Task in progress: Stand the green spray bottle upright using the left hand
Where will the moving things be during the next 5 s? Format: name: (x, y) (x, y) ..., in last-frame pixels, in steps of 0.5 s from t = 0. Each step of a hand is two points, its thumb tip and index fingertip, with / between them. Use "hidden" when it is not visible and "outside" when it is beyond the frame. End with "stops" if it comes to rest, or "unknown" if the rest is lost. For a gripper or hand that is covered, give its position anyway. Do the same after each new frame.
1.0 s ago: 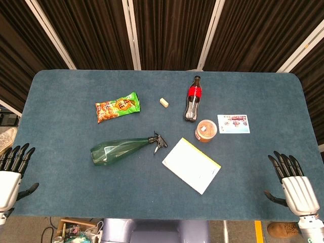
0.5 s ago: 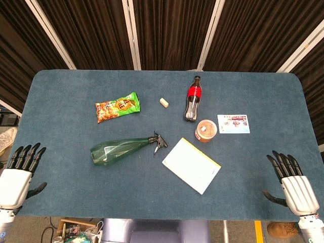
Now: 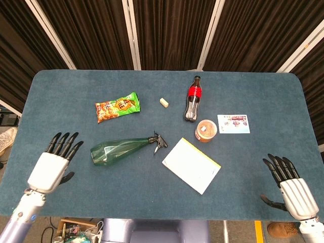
green spray bottle: (125, 149) (125, 149) (124, 149) (123, 148) (120, 145) (125, 139) (120, 133) (120, 136) (107, 147) (103, 150) (104, 152)
left robot hand: (74, 173)/(83, 142) (129, 152)/(134, 136) (147, 146)/(152, 134) (144, 144)/(147, 133) (140, 144)/(142, 134) (140, 143)/(144, 128) (136, 138)/(133, 122) (122, 139)/(118, 126) (108, 147)/(105, 136) (107, 152)/(105, 141) (107, 156)/(104, 145)
right robot hand: (261, 195)/(263, 159) (267, 199)/(271, 161) (271, 202)/(276, 162) (274, 200)/(280, 161) (272, 198)/(278, 158) (268, 199)/(273, 160) (267, 199)/(271, 160) (266, 198)/(269, 160) stops

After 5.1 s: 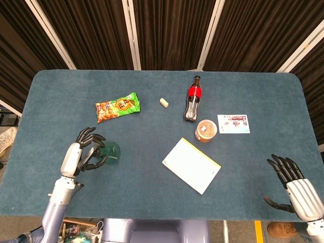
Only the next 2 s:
green spray bottle: (104, 153) (103, 152) (103, 149) (104, 144) (105, 142)
left robot hand: (107, 156)/(104, 146) (103, 156)/(101, 146) (105, 152)/(102, 138) (109, 147)/(107, 127) (105, 152)/(97, 122)

